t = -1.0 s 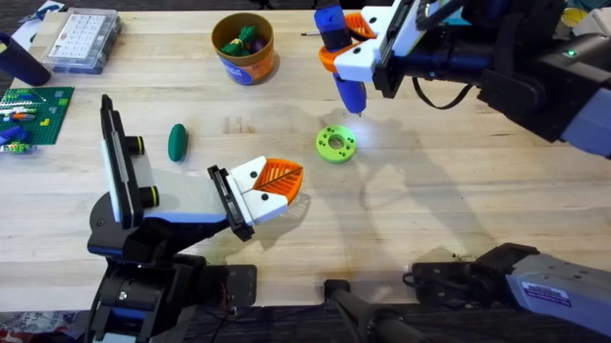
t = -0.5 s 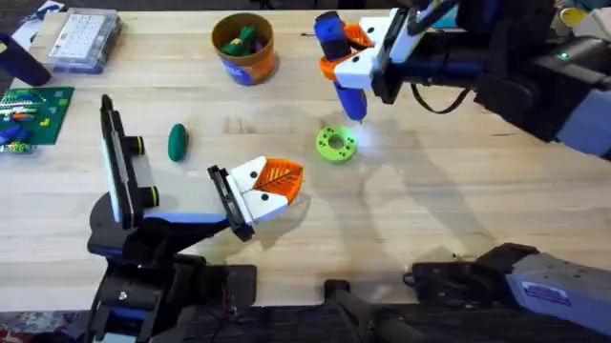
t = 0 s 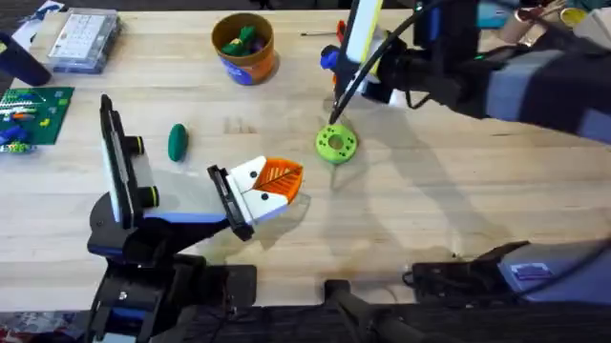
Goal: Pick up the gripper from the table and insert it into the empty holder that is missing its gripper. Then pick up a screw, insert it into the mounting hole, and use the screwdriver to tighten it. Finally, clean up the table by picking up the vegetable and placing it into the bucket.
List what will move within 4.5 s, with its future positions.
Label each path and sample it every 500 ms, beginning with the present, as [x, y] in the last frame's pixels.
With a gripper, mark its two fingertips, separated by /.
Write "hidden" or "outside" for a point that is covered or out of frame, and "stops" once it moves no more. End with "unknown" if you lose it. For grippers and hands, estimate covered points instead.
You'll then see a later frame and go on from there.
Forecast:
blue electric screwdriver: [358, 71] hidden hidden hidden hidden [364, 48] stops
left gripper: [302, 166]/[303, 170] [301, 165]/[302, 169] [301, 164]/[302, 168] [300, 164]/[301, 167] [299, 163]/[301, 167] [296, 160]/[299, 165] [285, 147]/[292, 154] [270, 133]/[282, 143] [243, 117]/[266, 129] [220, 109]/[252, 119]
right gripper: [338, 81]/[347, 55] [347, 66]/[349, 41] [351, 63]/[352, 40] [352, 64]/[350, 37] [352, 66]/[348, 34] [356, 67]/[351, 30] [373, 71]/[380, 24] [392, 74]/[416, 18] [418, 79]/[474, 24] [436, 91]/[493, 57]

